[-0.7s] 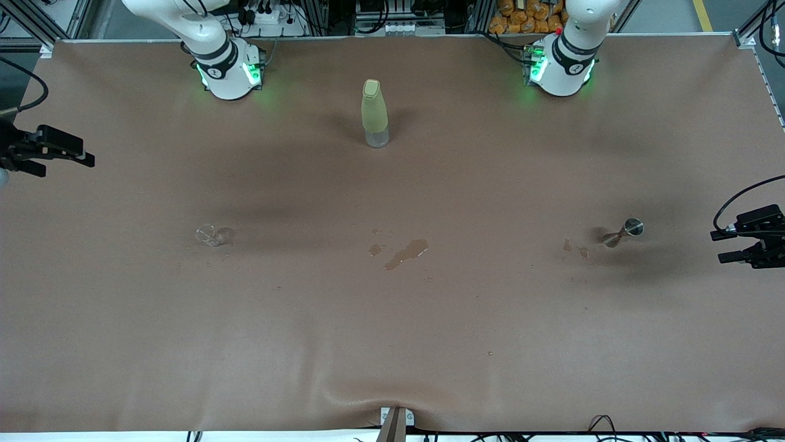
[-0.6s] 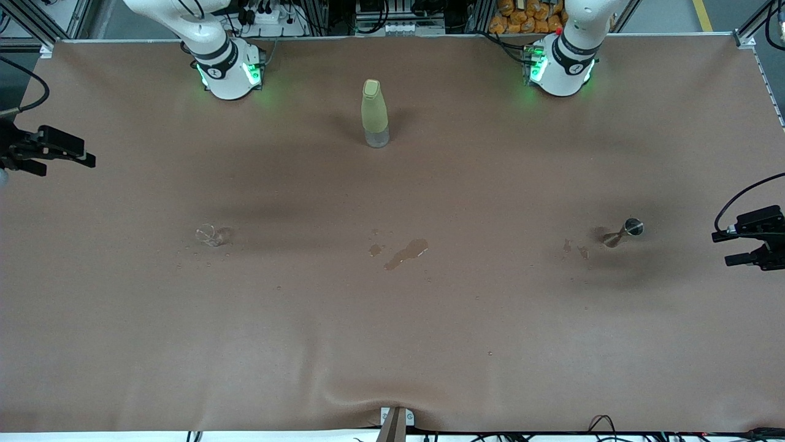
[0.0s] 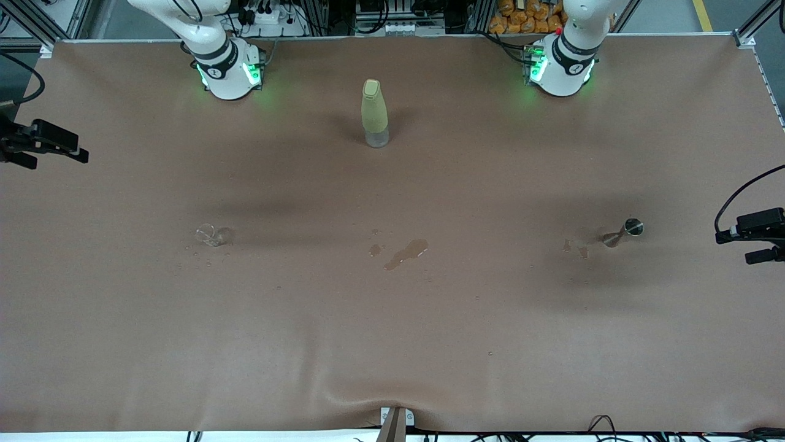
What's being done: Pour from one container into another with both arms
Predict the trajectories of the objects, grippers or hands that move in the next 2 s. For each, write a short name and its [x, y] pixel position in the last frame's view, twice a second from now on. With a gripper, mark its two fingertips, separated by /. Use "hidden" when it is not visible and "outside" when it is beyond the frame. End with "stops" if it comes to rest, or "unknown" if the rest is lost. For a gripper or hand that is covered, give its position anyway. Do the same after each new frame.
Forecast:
robot's left gripper: [717, 241]/[745, 259] [732, 234]/[770, 246] [721, 233]/[765, 240] [694, 232]/[740, 234] [676, 200]/[728, 201]

